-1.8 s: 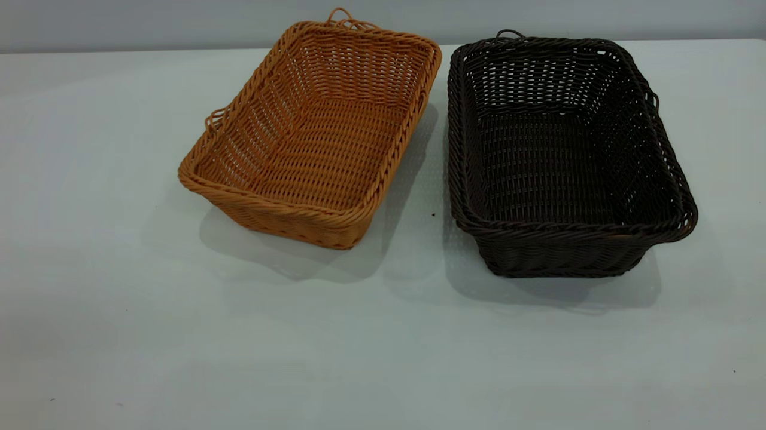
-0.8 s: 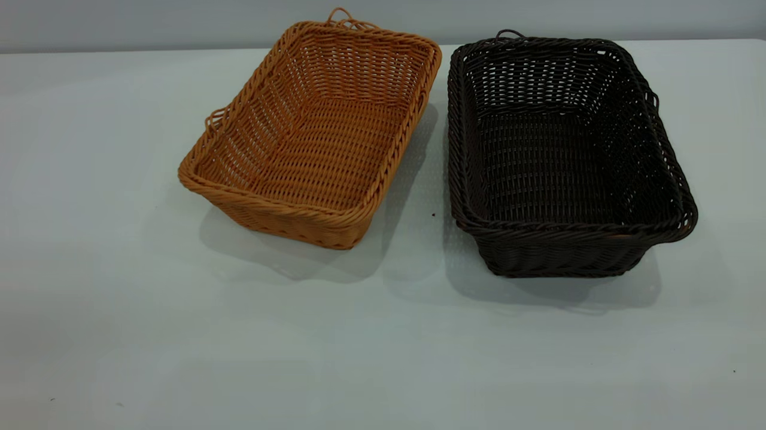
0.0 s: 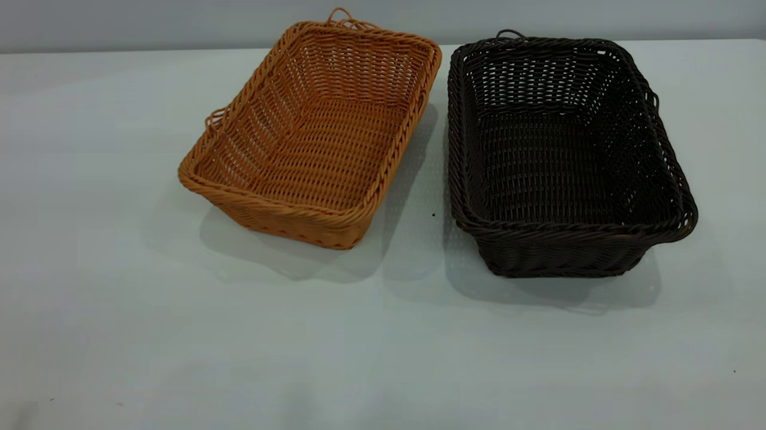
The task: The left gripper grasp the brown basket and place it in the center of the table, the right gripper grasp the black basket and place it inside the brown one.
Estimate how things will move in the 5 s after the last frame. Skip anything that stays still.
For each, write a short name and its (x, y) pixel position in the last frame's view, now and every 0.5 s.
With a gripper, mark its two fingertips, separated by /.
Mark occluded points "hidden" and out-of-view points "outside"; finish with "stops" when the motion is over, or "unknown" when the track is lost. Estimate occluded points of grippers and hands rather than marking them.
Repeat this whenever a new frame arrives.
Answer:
brown wicker basket: (315, 135) (315, 135) (315, 135) (315, 135) (320, 125) (286, 42) (285, 41) (285, 43) (281, 98) (358, 182) (393, 213)
black wicker basket: (564, 156) (564, 156) (564, 156) (564, 156) (567, 159) (567, 159) (562, 152) (556, 144) (674, 52) (721, 25) (701, 30)
robot's left gripper: outside outside (185, 45)/(226, 51) (230, 89)/(266, 96) (275, 99)/(280, 100) outside outside outside (242, 16)/(246, 18) (385, 113)/(386, 118) (417, 140)/(416, 164)
robot's right gripper: outside outside outside outside outside (589, 161)/(637, 218) (559, 243)/(599, 295) (572, 255)/(592, 283) (699, 128)/(709, 150) outside outside

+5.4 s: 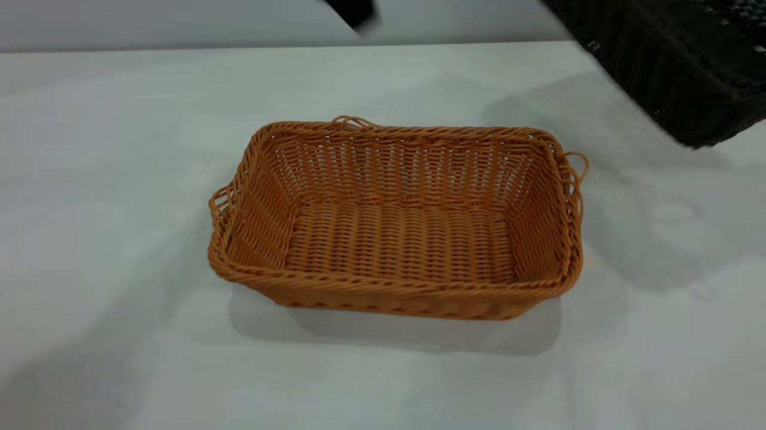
black wicker basket: (685, 30) (534, 94) (425, 141) (396, 147) (371, 158) (402, 176) (390, 176) stops
robot's left gripper: (359, 8)/(379, 34) outside outside outside outside outside outside outside outside outside outside
robot's right gripper: outside (662, 143)/(682, 153) (581, 154)/(600, 155) (557, 166)/(576, 167) (523, 175)/(543, 174) (546, 178)/(564, 174) (521, 175)/(552, 170) (579, 84)/(633, 60) outside outside outside

